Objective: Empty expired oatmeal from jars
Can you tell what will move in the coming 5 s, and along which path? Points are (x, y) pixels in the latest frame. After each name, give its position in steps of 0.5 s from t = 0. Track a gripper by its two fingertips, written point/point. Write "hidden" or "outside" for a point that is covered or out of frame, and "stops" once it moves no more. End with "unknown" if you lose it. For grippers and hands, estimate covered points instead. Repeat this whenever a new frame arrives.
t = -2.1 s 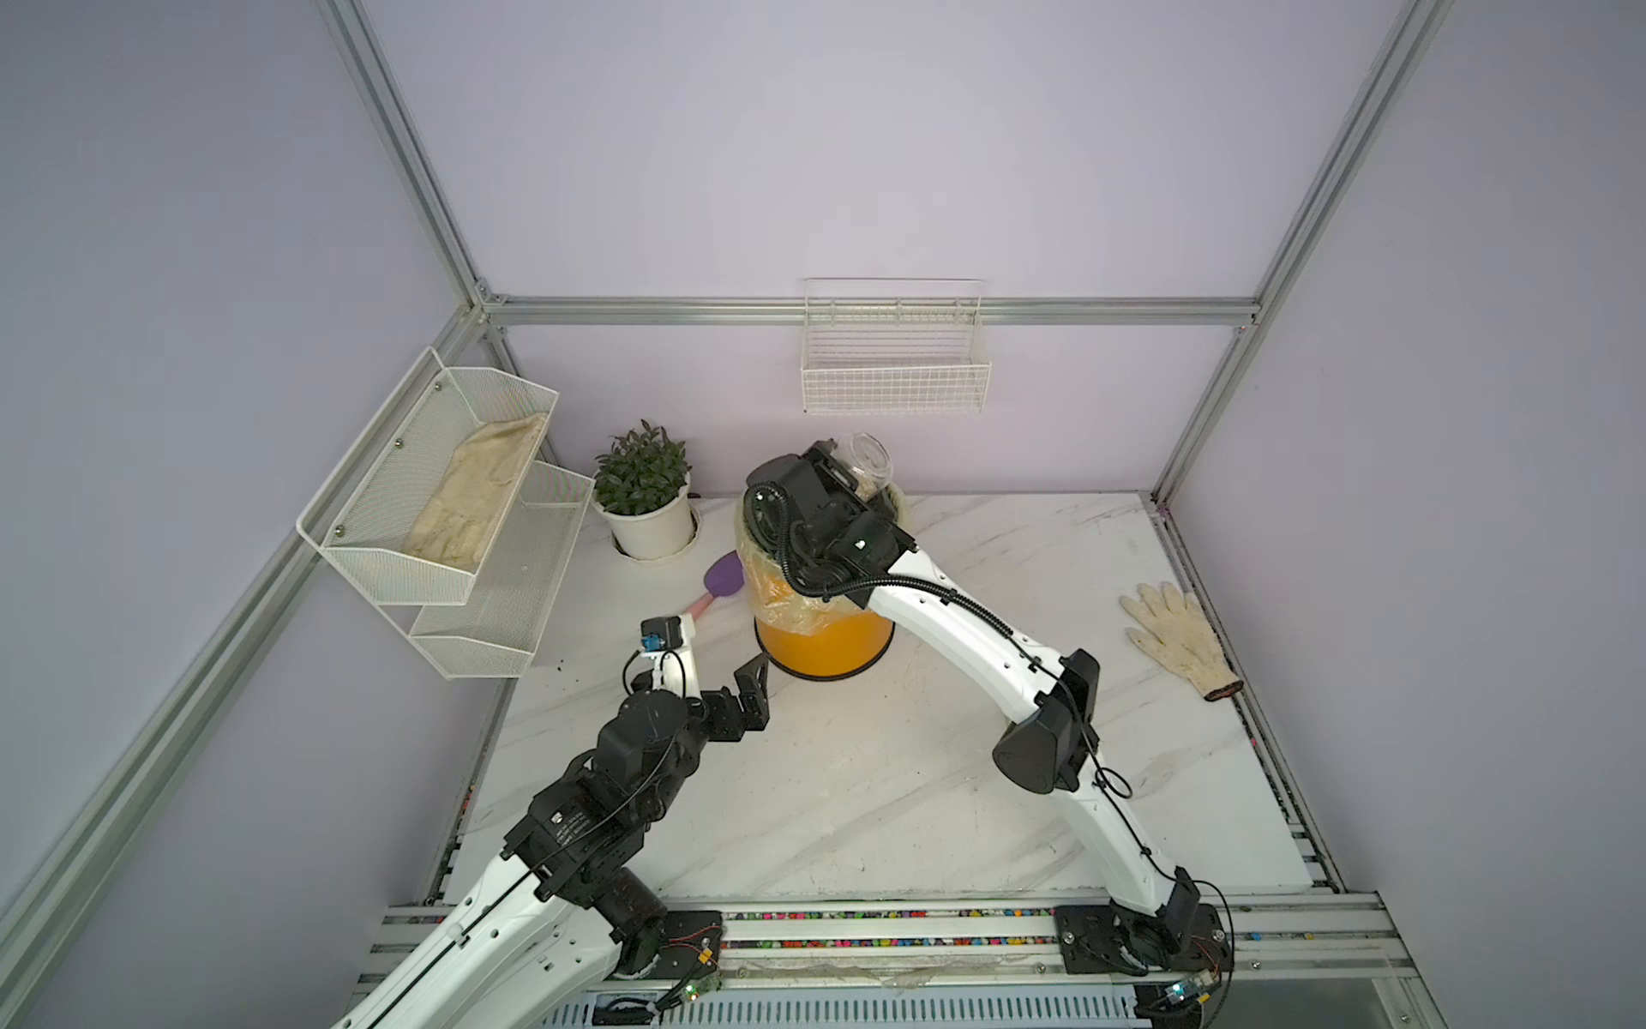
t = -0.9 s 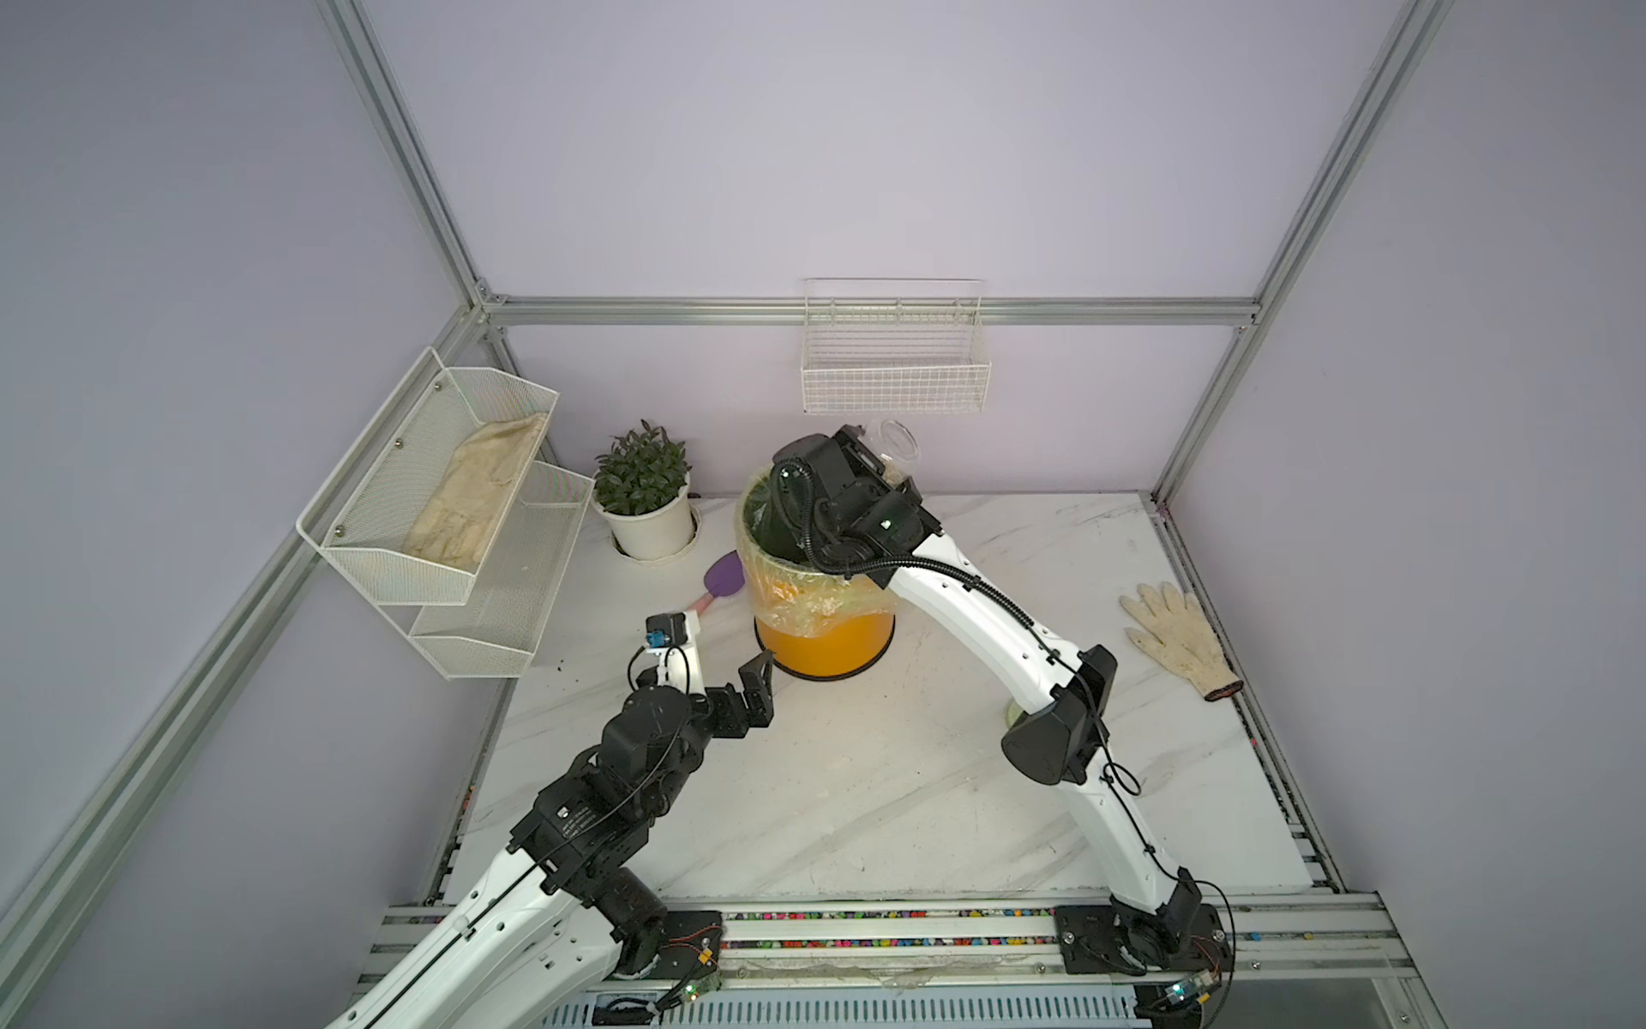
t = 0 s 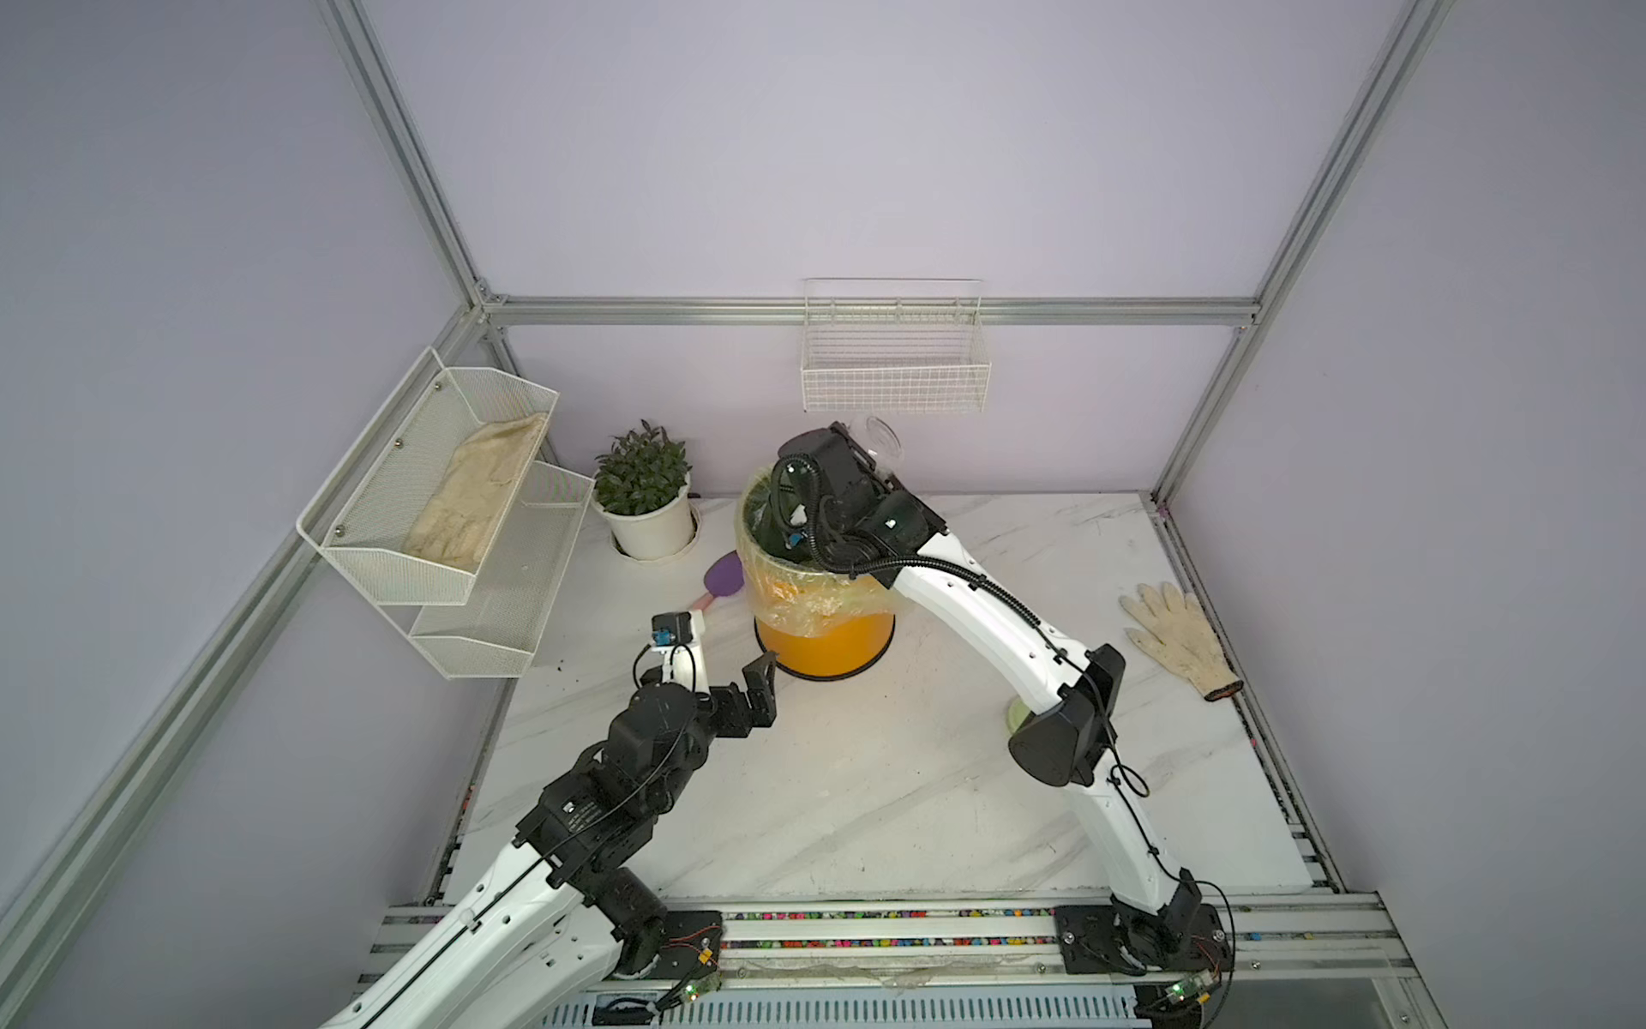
robot's right gripper: (885, 474)/(839, 430) (877, 493)/(830, 451) (886, 495)/(838, 454) (887, 489)/(839, 447) (884, 489)/(837, 445) (888, 499)/(843, 455) (900, 508)/(852, 469) (876, 499)/(834, 451) (889, 492)/(842, 445) (896, 484)/(847, 440) (899, 496)/(846, 456)

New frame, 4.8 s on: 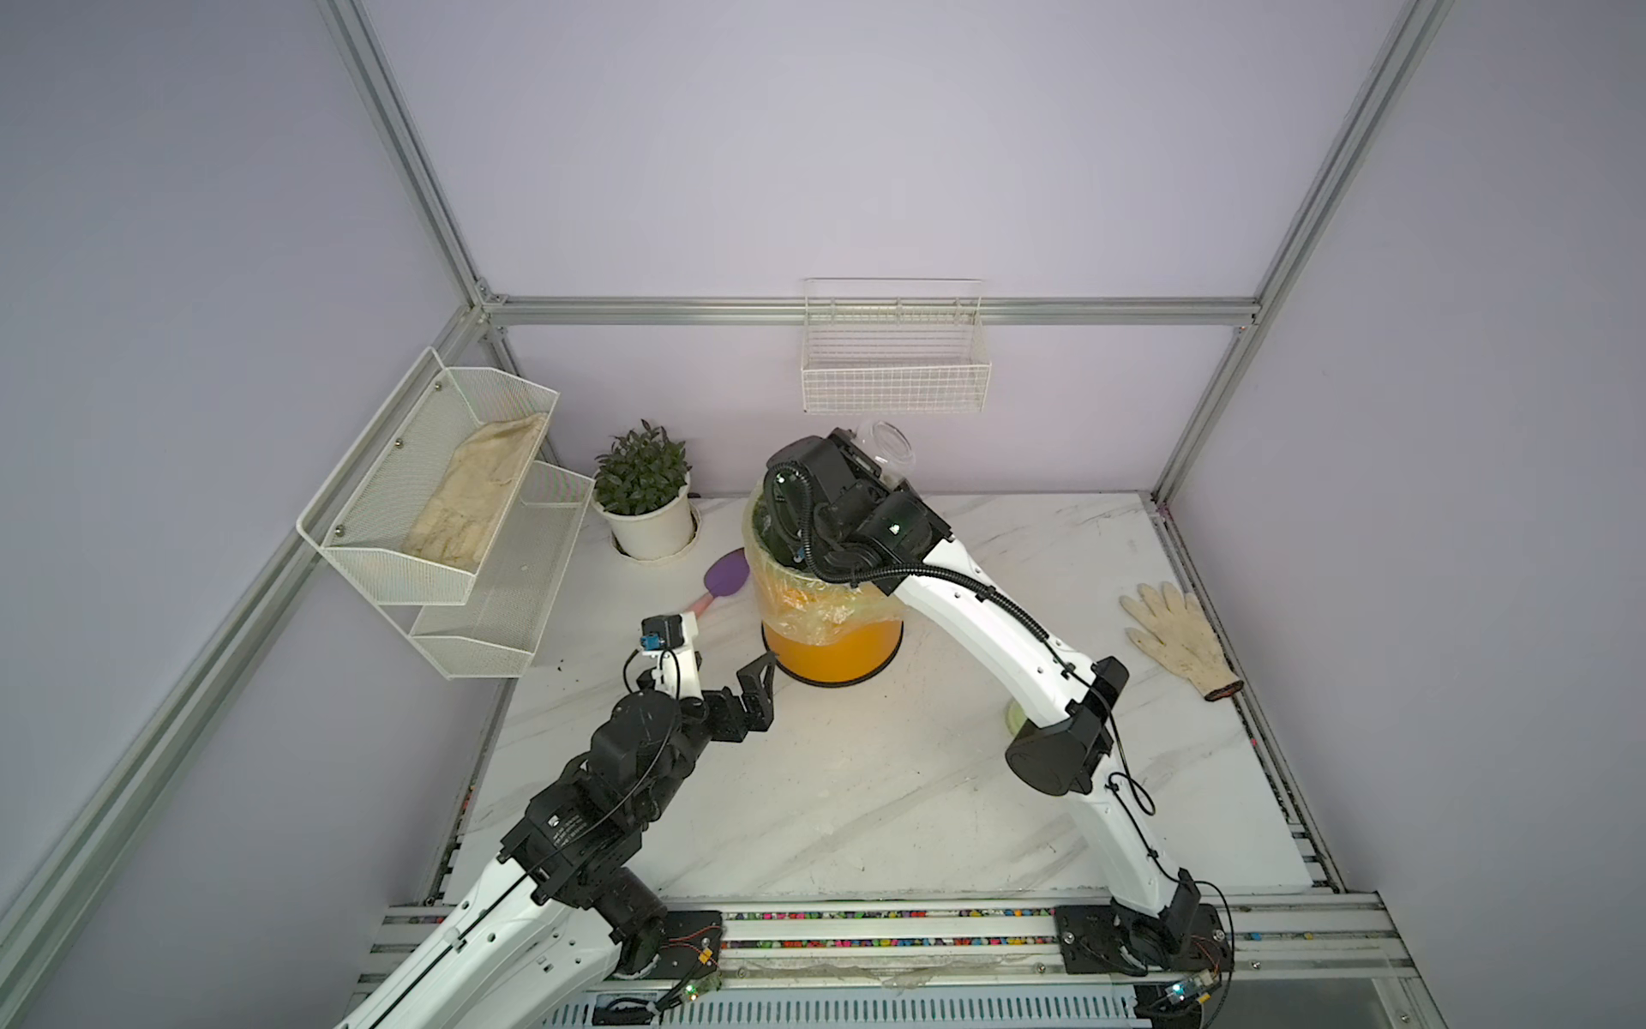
robot's right gripper: (901, 480)/(850, 436) (887, 497)/(834, 457) (880, 500)/(826, 462) (881, 509)/(825, 473) (886, 486)/(835, 444) (892, 477)/(847, 431) (896, 475)/(851, 429) (894, 489)/(848, 444) (899, 501)/(847, 461) (879, 496)/(829, 456) (892, 488)/(844, 447)

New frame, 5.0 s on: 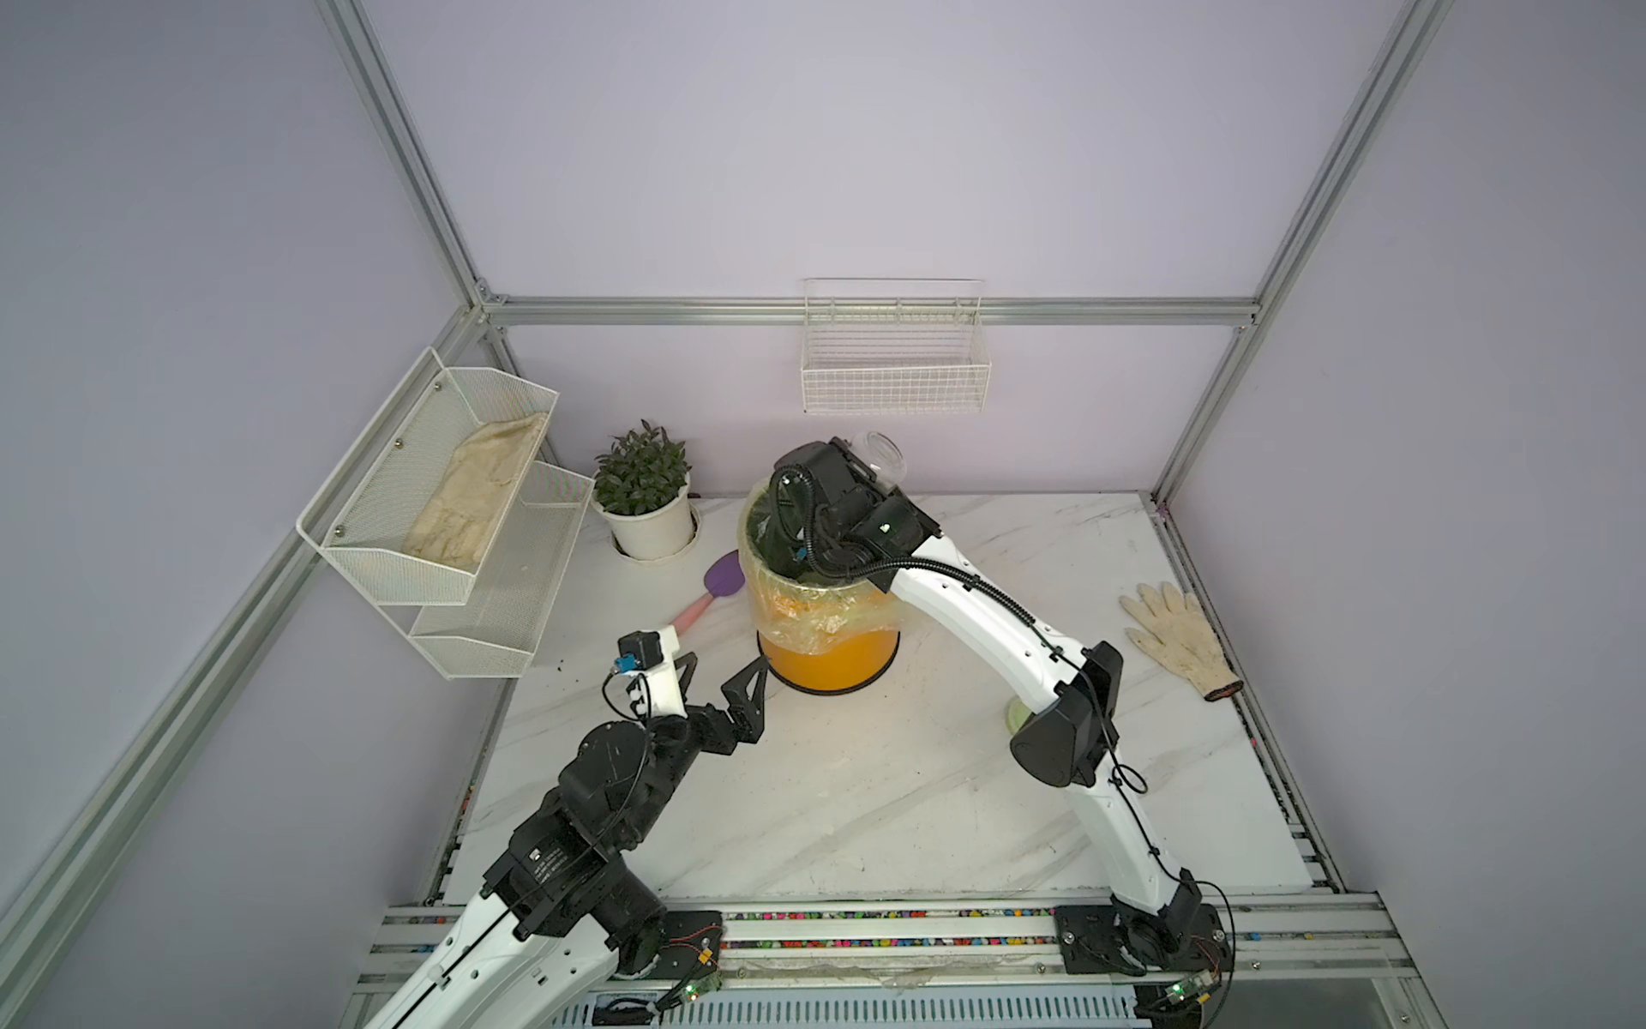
clear jar: (869, 468) (862, 474) (857, 476) (856, 479) (862, 482) (871, 482) (858, 470) (872, 473) (836, 484) (844, 484) (858, 476)
robot's right gripper: (892, 486)/(844, 445) (901, 514)/(850, 476) (878, 493)/(829, 450) (872, 499)/(820, 460) (883, 509)/(829, 472) (899, 499)/(848, 459) (872, 492)/(820, 450) (889, 488)/(836, 444) (853, 506)/(796, 466) (871, 510)/(814, 472) (881, 497)/(832, 450)

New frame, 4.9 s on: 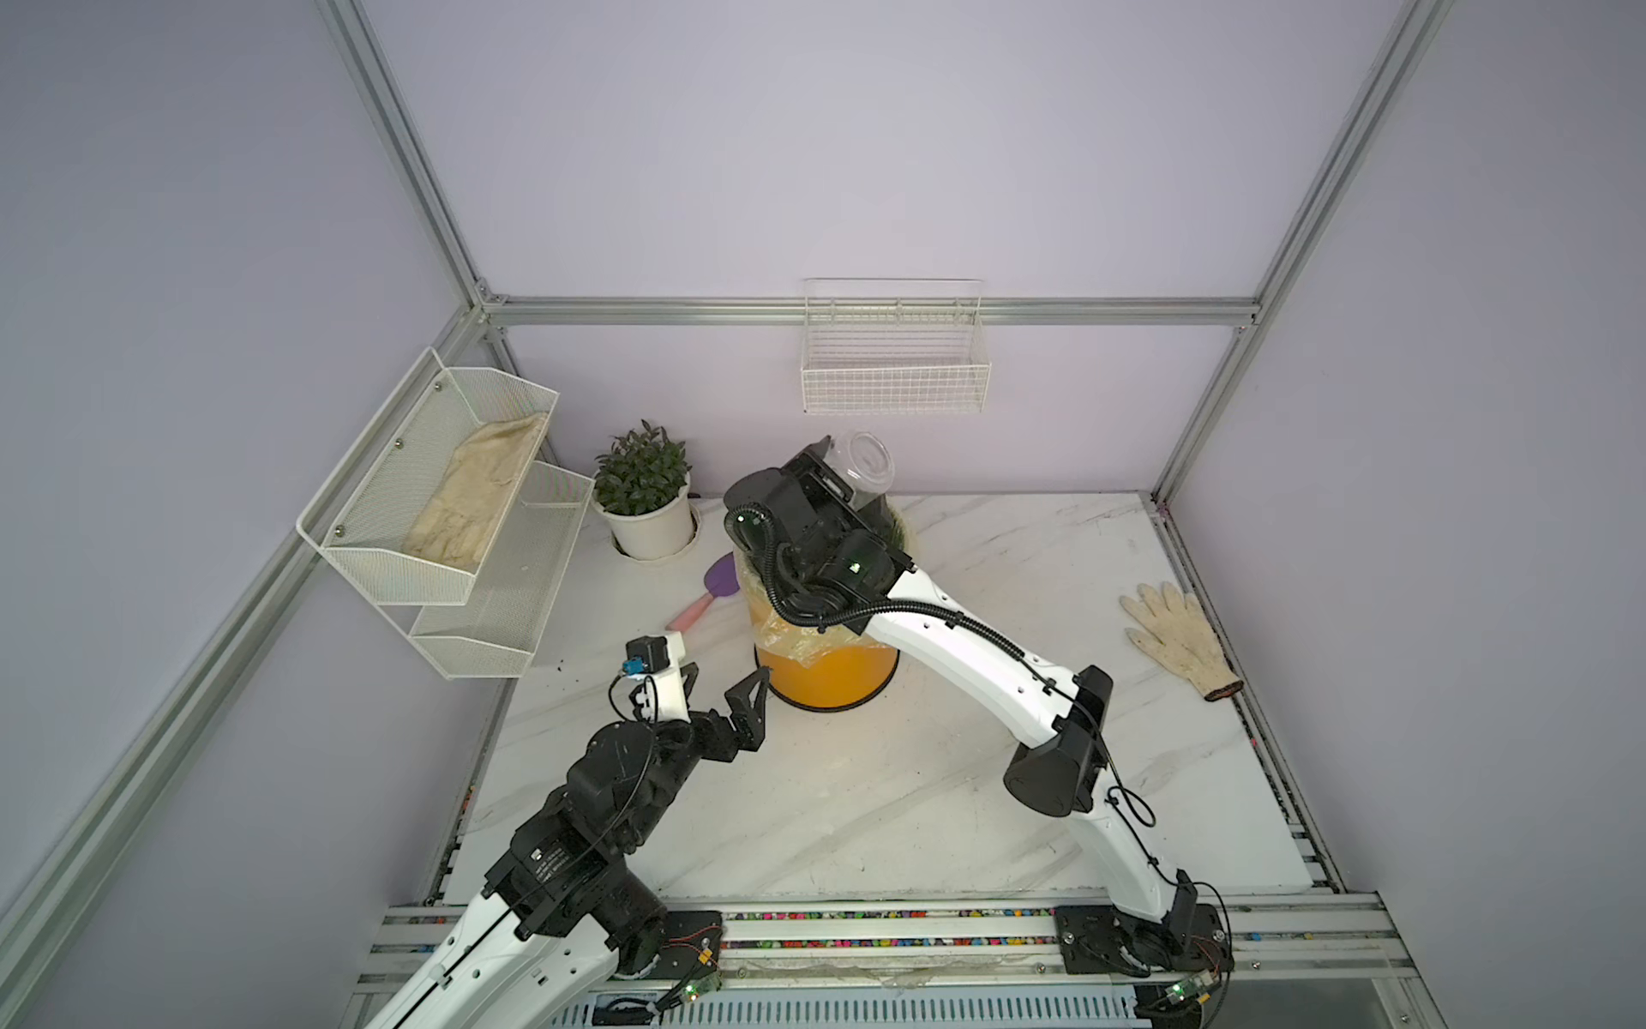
clear jar: (854, 471) (868, 489) (864, 496) (866, 485) (868, 473) (860, 485) (865, 489) (872, 493) (870, 500) (869, 494) (869, 483)
robot's right gripper: (878, 491)/(829, 442) (887, 502)/(830, 463) (893, 519)/(834, 485) (902, 514)/(844, 479) (899, 487)/(846, 441) (883, 518)/(822, 483) (900, 519)/(841, 485) (898, 522)/(844, 481) (892, 526)/(841, 483) (897, 513)/(845, 470) (890, 511)/(841, 466)

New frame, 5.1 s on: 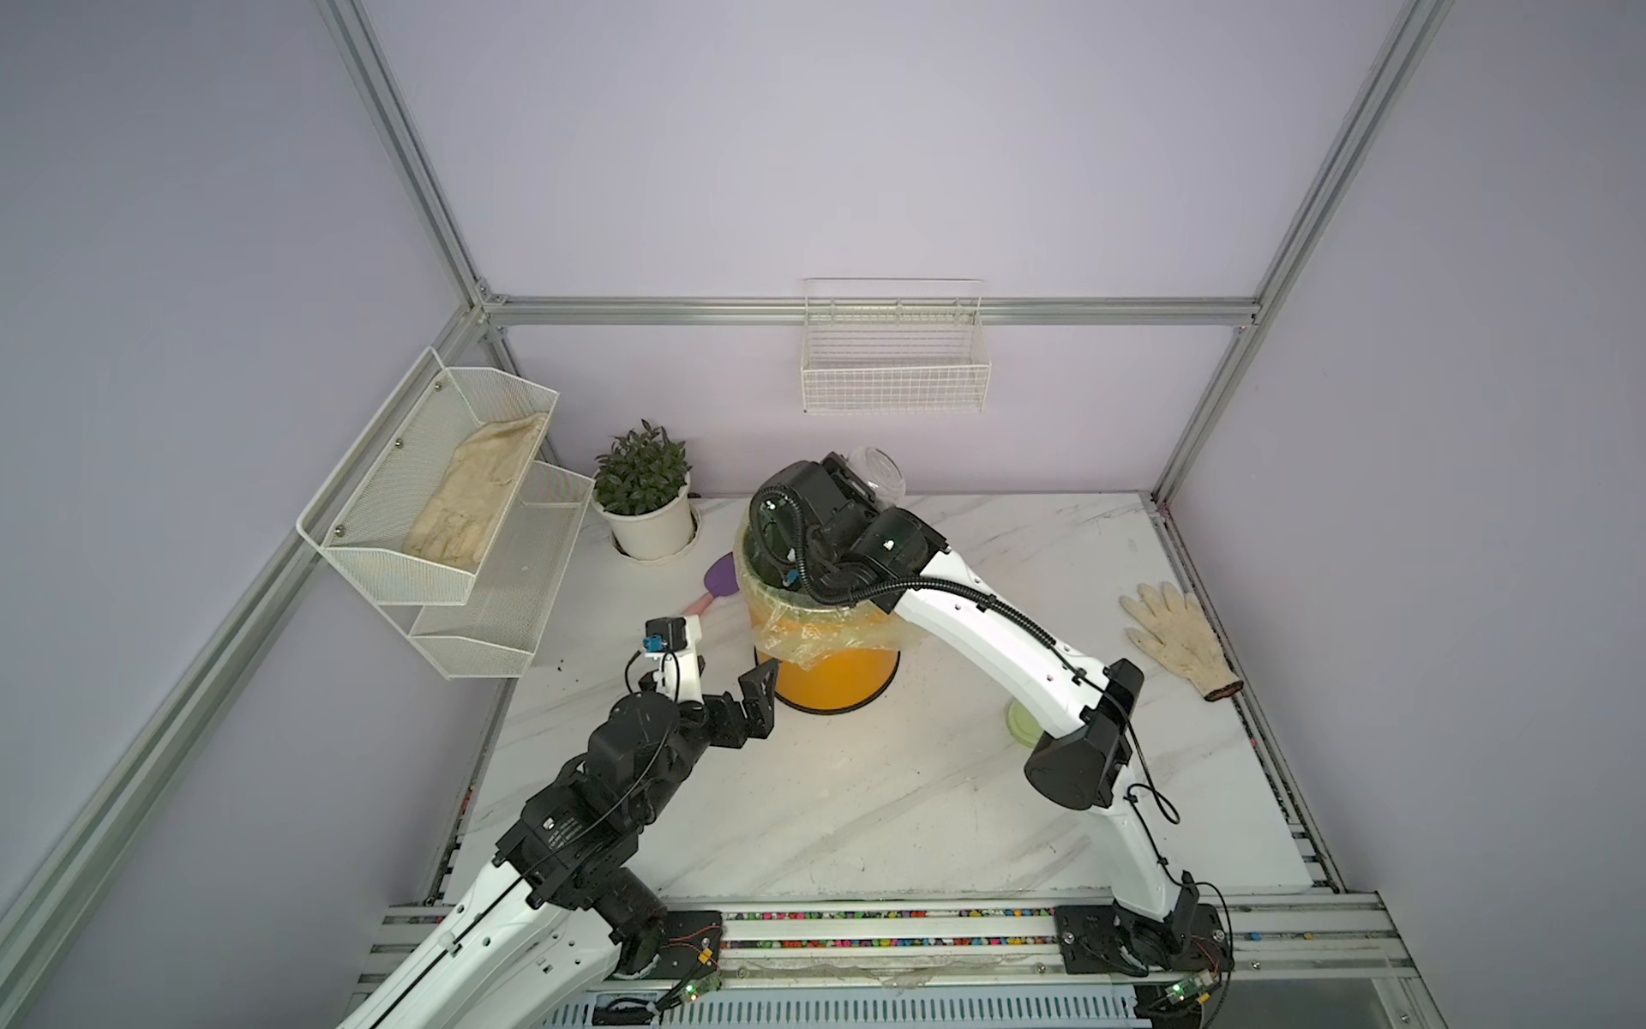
clear jar: (869, 481) (873, 476) (883, 493) (873, 499) (877, 494) (838, 490) (855, 493) (872, 519) (883, 514) (899, 518) (896, 565)
robot's left gripper: (706, 660)/(777, 663) (705, 658)/(775, 662) (707, 656)/(777, 660) (706, 653)/(777, 656) (704, 657)/(775, 660) (701, 656)/(772, 660) (701, 656)/(772, 659) (711, 657)/(782, 660) (712, 650)/(783, 653) (714, 637)/(786, 641) (722, 631)/(795, 635)
robot's right gripper: (889, 505)/(841, 459) (896, 533)/(849, 486) (897, 520)/(850, 472) (885, 527)/(832, 483) (904, 518)/(850, 476) (863, 508)/(816, 460) (869, 510)/(812, 469) (904, 563)/(853, 517) (891, 545)/(856, 488) (895, 537)/(890, 463) (909, 605)/(922, 529)

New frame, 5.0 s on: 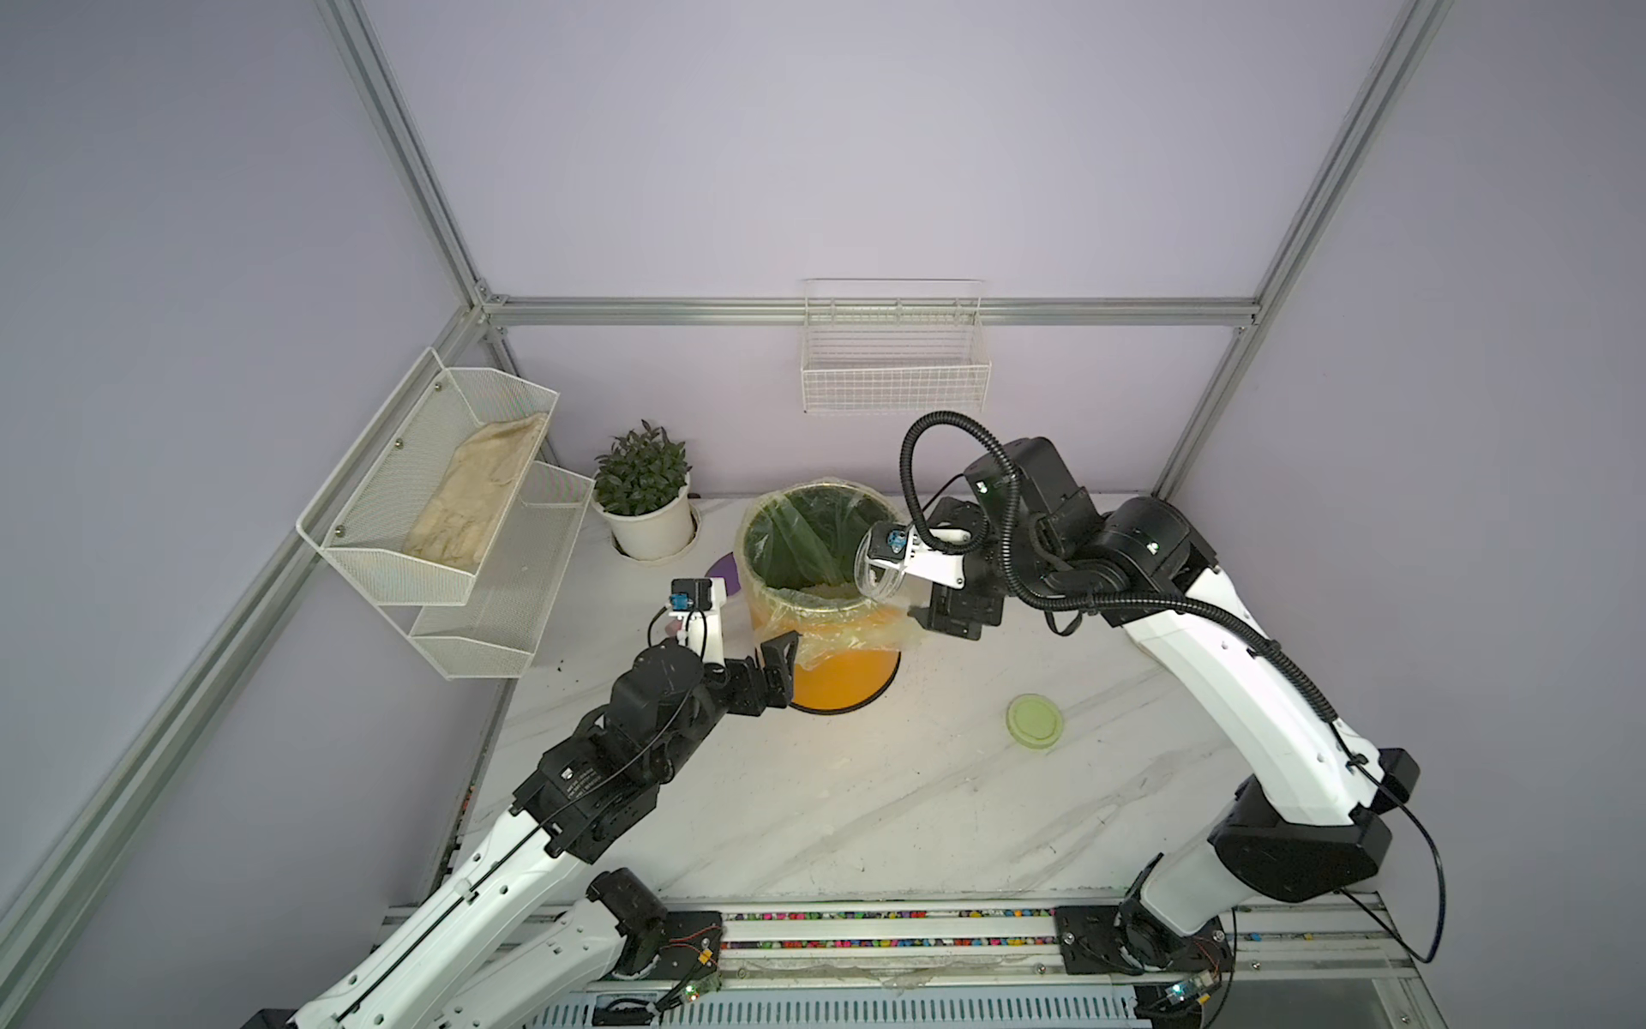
clear jar: (895, 569) (926, 687) (908, 708) (897, 715) (895, 715) (891, 722) (886, 731) (879, 739) (869, 741) (858, 739) (854, 743)
robot's left gripper: (723, 631)/(796, 636) (752, 633)/(820, 645) (788, 657)/(849, 677) (812, 707)/(871, 725) (818, 707)/(872, 715) (836, 708)/(875, 712) (851, 719)/(878, 723) (851, 729)/(857, 729) (841, 733)/(846, 734) (825, 729)/(831, 730) (810, 727)/(816, 728)
robot's right gripper: (911, 611)/(924, 535) (945, 729)/(943, 654) (924, 769)/(922, 701) (898, 752)/(905, 691) (894, 759)/(903, 699) (893, 763)/(898, 703) (889, 768)/(893, 708) (884, 778)/(885, 717) (875, 784)/(874, 721) (886, 761)/(892, 692) (933, 697)/(958, 641)

